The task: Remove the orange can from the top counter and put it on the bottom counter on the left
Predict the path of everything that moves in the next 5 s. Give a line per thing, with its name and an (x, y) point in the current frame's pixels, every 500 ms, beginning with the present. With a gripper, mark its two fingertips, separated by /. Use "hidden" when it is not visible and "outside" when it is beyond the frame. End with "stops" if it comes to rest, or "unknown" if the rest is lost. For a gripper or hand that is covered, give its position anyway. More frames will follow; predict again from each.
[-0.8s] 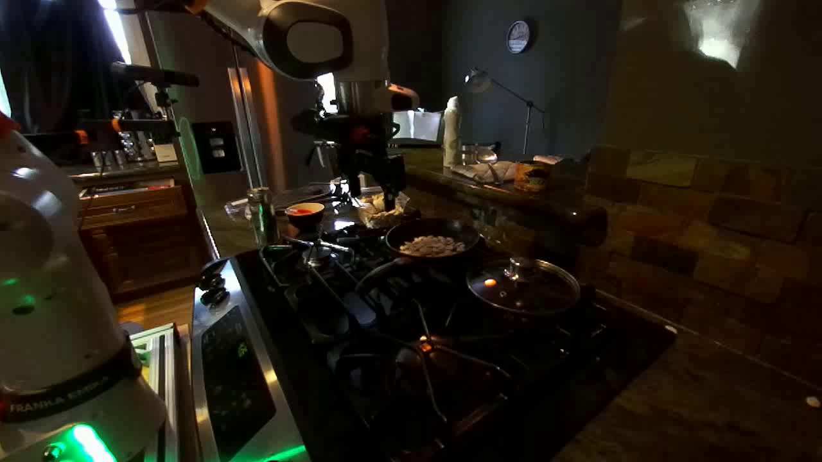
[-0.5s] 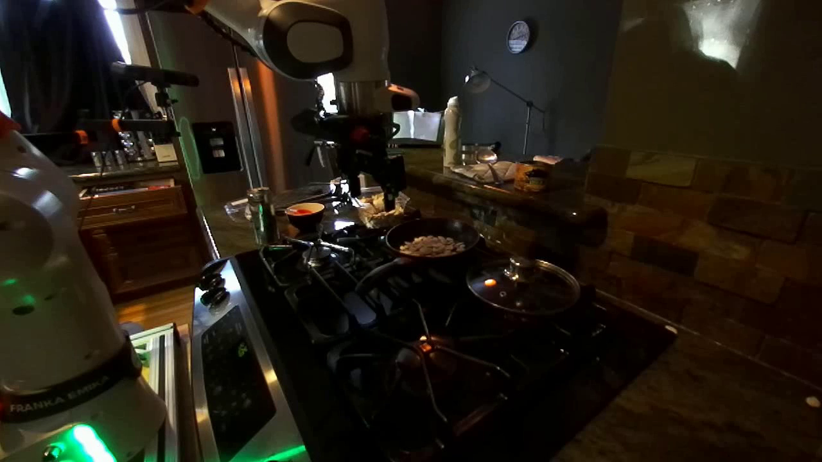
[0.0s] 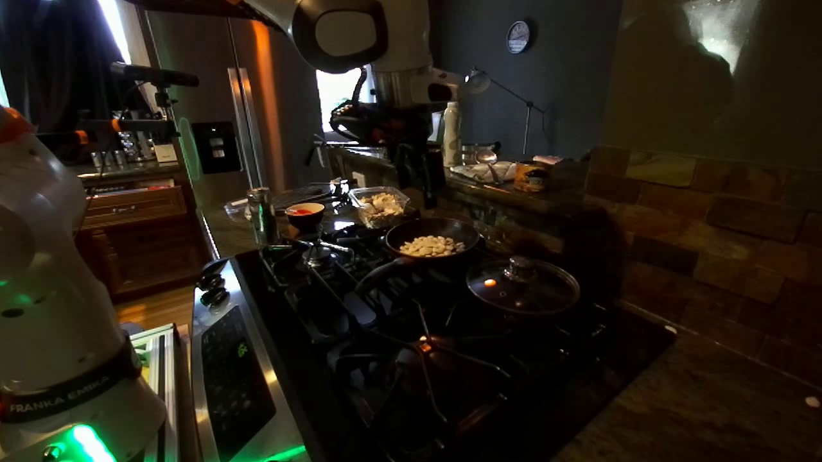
gripper: (431, 207)/(406, 189) (502, 169)/(484, 148) (514, 155)/(499, 134) (516, 158)/(512, 137) (534, 174)/(536, 156) (539, 165)/(540, 150) (538, 164)/(538, 154) (536, 170)/(536, 157) (534, 174)/(534, 162) (537, 173)/(536, 170) (537, 167)/(537, 164)

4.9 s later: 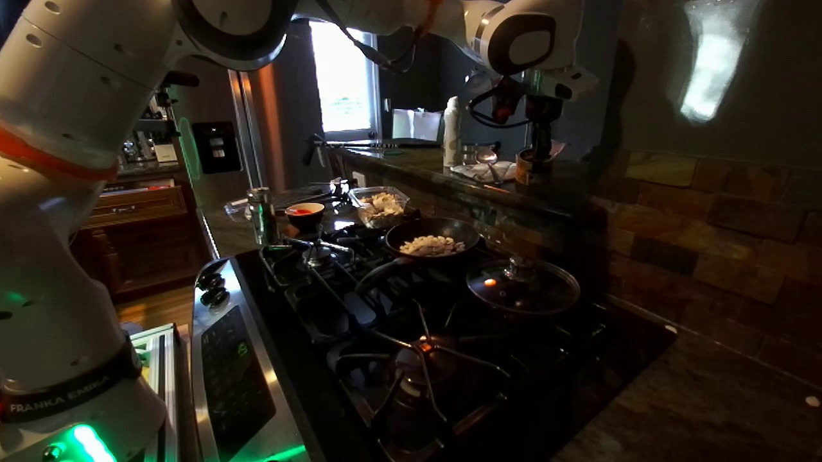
orange can: (534, 168) (503, 145) (470, 129) (428, 132) (390, 135) (375, 142) (361, 148) (348, 160) (347, 185) (349, 190) (347, 197)
gripper: (538, 169)/(537, 167) (515, 139)/(513, 137) (482, 123)/(480, 122) (438, 127)/(436, 126) (395, 130)/(394, 129) (383, 142)/(383, 141) (378, 147)/(377, 146) (352, 151)/(351, 150) (356, 178)/(355, 177) (364, 190)/(363, 189) (355, 191)/(354, 190)

